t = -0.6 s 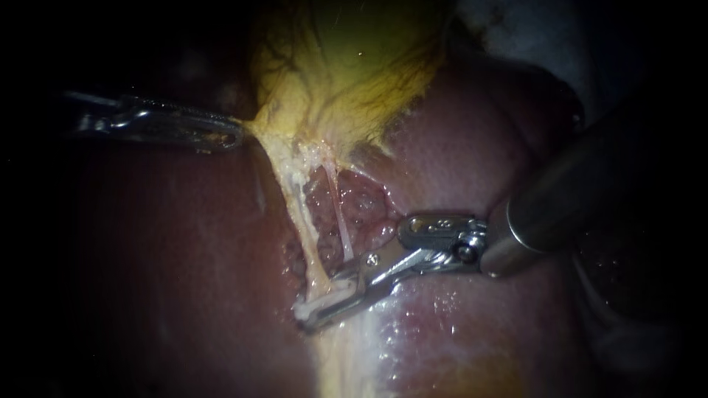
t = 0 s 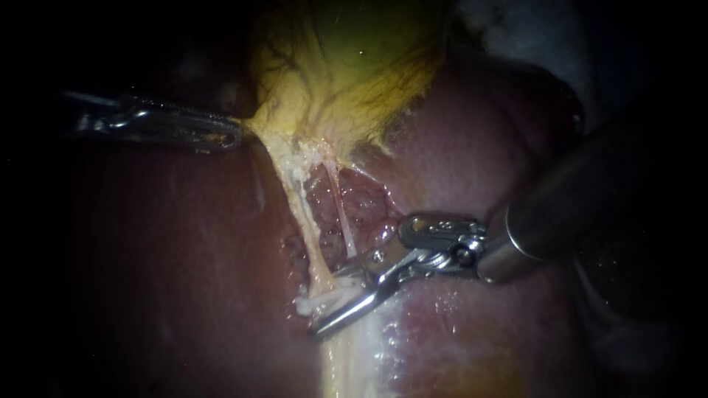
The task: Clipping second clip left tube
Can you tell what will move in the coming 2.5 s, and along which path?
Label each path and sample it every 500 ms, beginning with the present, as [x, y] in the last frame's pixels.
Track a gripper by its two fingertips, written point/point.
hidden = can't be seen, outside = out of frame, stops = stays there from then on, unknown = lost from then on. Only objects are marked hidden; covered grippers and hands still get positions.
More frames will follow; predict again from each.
white surgical clip: [331, 297] [329, 285] [326, 294] [317, 302] [299, 301] [291, 292]
pale yellow tube (cystic duct): [313, 251] [310, 248] [309, 251] [304, 254] [295, 253] [297, 253]
right gripper (clip applier): [302, 294]/[313, 337] [300, 279]/[311, 321] [292, 283]/[313, 334] [280, 293]/[305, 345] [264, 300]/[275, 333] [258, 297]/[263, 315]

